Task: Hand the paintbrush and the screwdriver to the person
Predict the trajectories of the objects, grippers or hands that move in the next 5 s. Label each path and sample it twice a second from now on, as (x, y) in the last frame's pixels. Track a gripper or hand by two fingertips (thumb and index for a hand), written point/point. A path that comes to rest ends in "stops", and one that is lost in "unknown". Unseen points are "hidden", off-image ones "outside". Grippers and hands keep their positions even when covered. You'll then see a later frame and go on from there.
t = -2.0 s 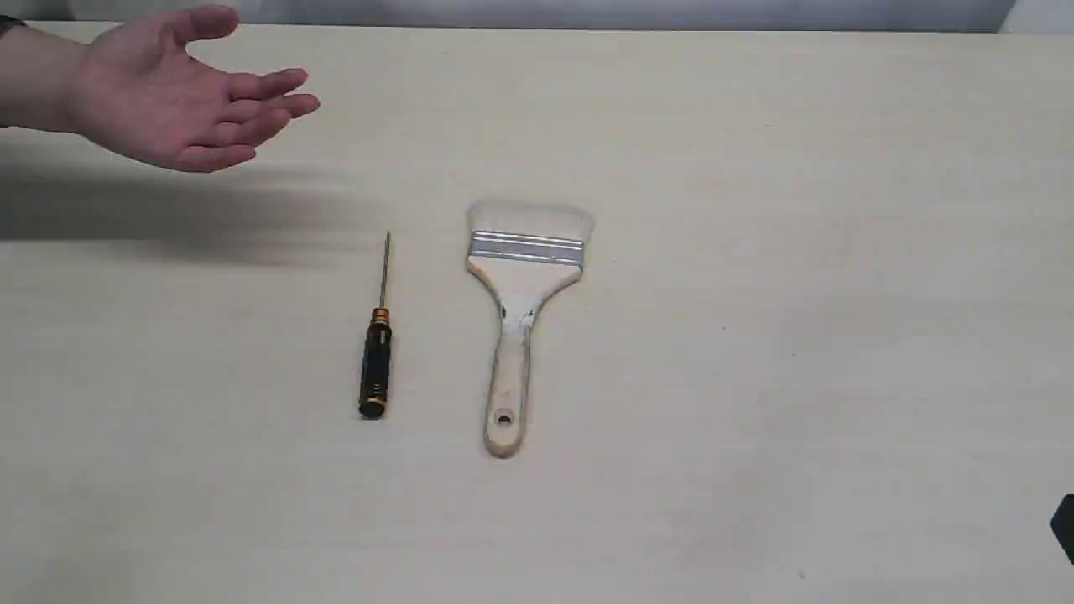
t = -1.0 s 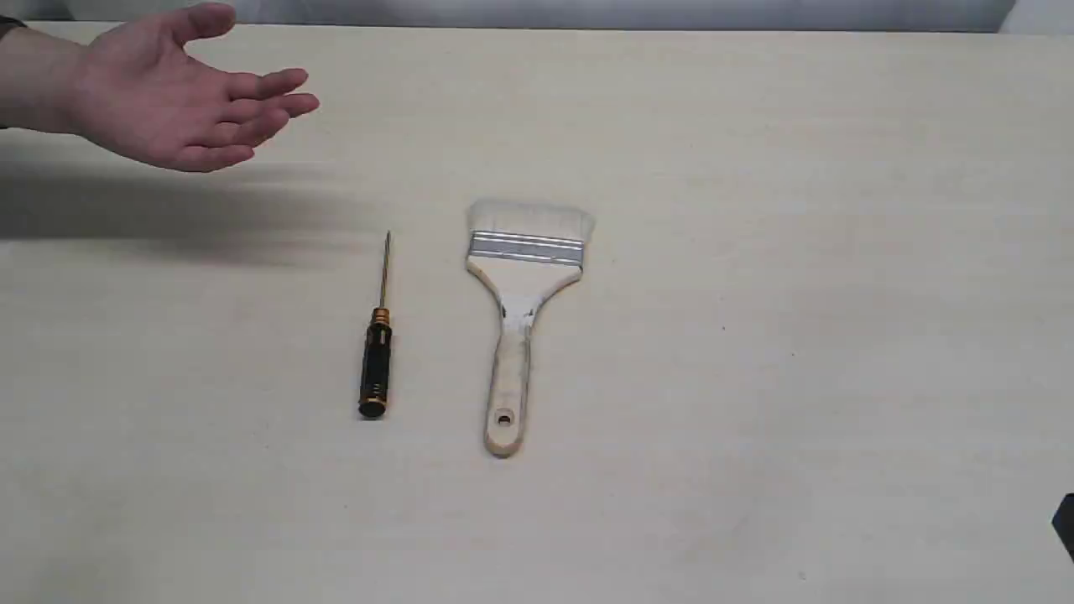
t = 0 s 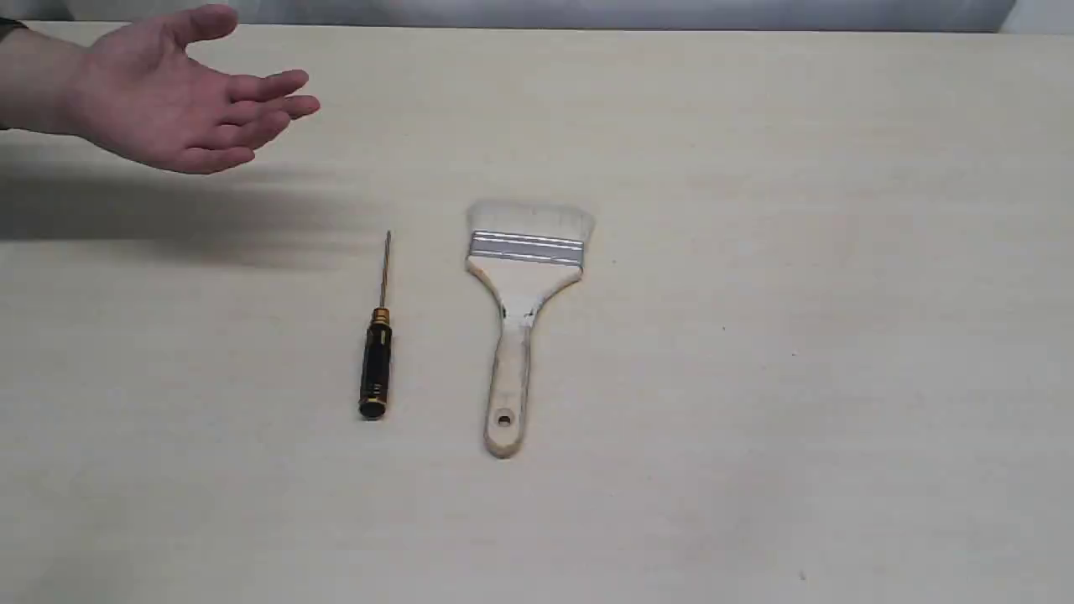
robot's right gripper: outside outside outside outside outside (547, 7)/outside (507, 185)/(571, 161) (461, 251)/(546, 239) (461, 323)/(535, 316) (478, 336)/(550, 332) (482, 326)/(550, 324)

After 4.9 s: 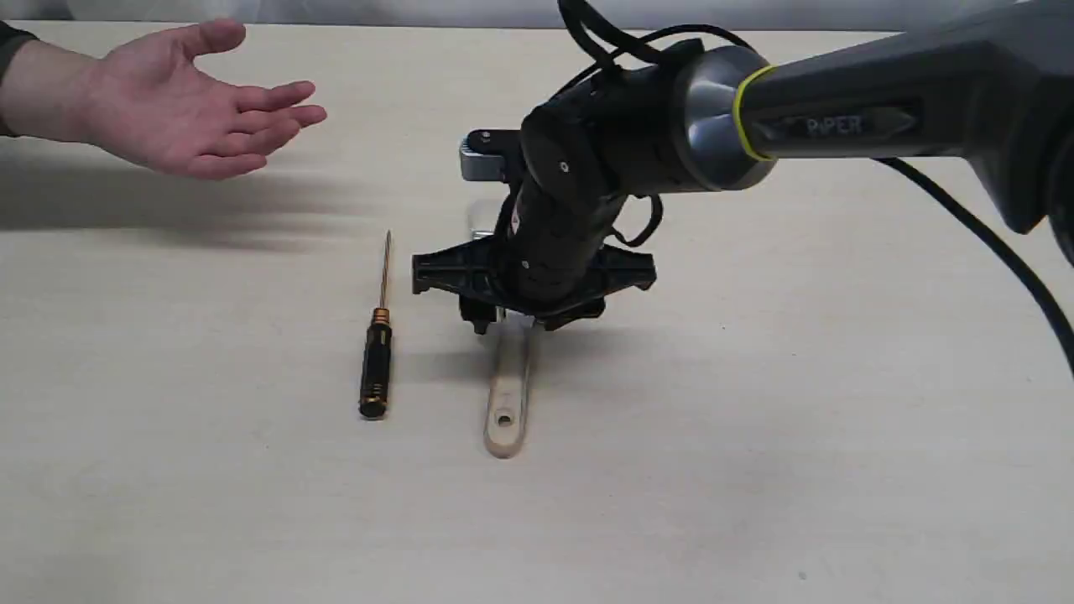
wide wooden paintbrush: (520, 319) (515, 314) (492, 220) (368, 37) (240, 86) (217, 171) hidden hidden hidden hidden hidden
black and gold screwdriver: (379, 332) (379, 332) (379, 332) (379, 332) (379, 332) (379, 332) (379, 332) (379, 332) (378, 336) (373, 357) (367, 378)
person's hand: (243, 30)/(314, 87) (245, 30)/(316, 86) (247, 34)/(317, 89) (265, 34)/(341, 91) (294, 50)/(386, 107) (265, 81)/(362, 163) outside outside (200, 2)/(266, 33) (233, 3)/(304, 47) (266, 4)/(342, 61)
robot's right gripper: (479, 328)/(550, 326) (496, 325)/(539, 322) (481, 253)/(525, 246) (336, 52)/(389, 50) (210, 99)/(257, 85) (196, 159)/(254, 134) (369, 254)/(429, 229) (345, 242)/(409, 226) (332, 316)/(392, 300) (348, 341)/(405, 326) (366, 343)/(393, 335)

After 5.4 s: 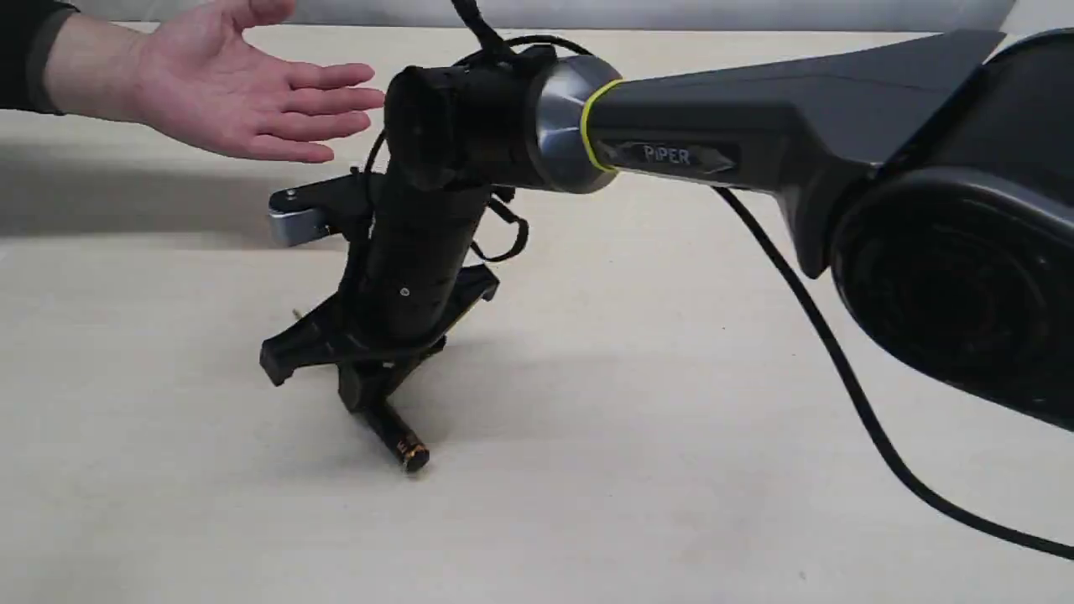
black and gold screwdriver: (362, 394) (265, 234) (188, 113) (196, 141) hidden hidden hidden hidden hidden hidden hidden
person's hand: (292, 5)/(373, 72) (284, 47)/(373, 113) (275, 87)/(371, 157) (268, 114)/(359, 201) outside outside outside outside outside outside outside
robot's right gripper: (348, 405)/(372, 394) (247, 294)/(273, 283) (151, 100)/(180, 90) (180, 179)/(230, 154) outside (461, 27)/(469, 22) (689, 117)/(697, 113) (920, 57)/(929, 50) outside outside outside

